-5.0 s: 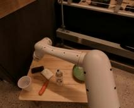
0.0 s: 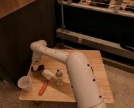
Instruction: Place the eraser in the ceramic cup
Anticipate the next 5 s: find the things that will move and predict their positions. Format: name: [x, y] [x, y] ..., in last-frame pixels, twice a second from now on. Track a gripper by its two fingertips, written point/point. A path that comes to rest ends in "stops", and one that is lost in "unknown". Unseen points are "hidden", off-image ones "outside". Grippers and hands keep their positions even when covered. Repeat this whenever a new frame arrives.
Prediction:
black eraser: [37, 68] [36, 69] [35, 70] [34, 72] [33, 73] [31, 74] [30, 75] [29, 76] [28, 77] [27, 78] [25, 79]
robot's right gripper: [35, 67]/[35, 69] [35, 66]/[35, 67] [34, 65]/[34, 66] [33, 64]/[33, 65] [31, 64]/[31, 65] [29, 66]/[29, 67] [27, 67]/[27, 69] [26, 70]/[26, 71] [23, 74]/[23, 75] [22, 78]/[22, 79] [21, 80]/[22, 81]

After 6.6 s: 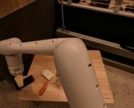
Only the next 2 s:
black eraser: [25, 83] [25, 81] [26, 79] [26, 79] [25, 79]
robot's right gripper: [21, 83]/[22, 87] [22, 84]/[22, 85] [23, 80]/[23, 81] [22, 80]/[23, 81] [20, 79]/[22, 82]

